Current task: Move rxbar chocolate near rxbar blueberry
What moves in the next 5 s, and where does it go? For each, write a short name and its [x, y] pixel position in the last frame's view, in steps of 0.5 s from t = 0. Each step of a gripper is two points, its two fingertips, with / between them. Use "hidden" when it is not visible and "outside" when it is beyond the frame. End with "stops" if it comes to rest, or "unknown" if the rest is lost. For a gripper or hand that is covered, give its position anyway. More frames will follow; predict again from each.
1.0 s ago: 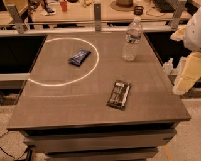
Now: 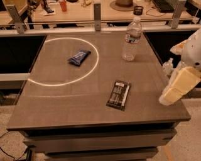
robot gripper: [162, 101]/[171, 50] [148, 110]/[161, 60] [138, 114]/[153, 67] [130, 113]/[147, 72] [125, 112]/[143, 73] [119, 112]/[137, 73] [112, 113]/[128, 73] [110, 113]/[125, 74] [109, 113]/[123, 74] [109, 110]/[121, 77] [108, 107]/[118, 79]

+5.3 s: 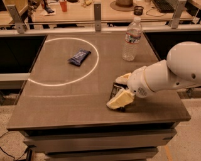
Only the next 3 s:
black chocolate rxbar: [119, 97] [119, 96] [115, 90] [109, 79] [102, 70] [97, 64] [94, 61]
robot gripper: [108, 105]/[117, 80] [108, 102]/[115, 82] [104, 93]/[111, 76] [97, 80]/[107, 67] [91, 70]/[102, 58] [86, 64]/[98, 53] [83, 61]/[94, 52]

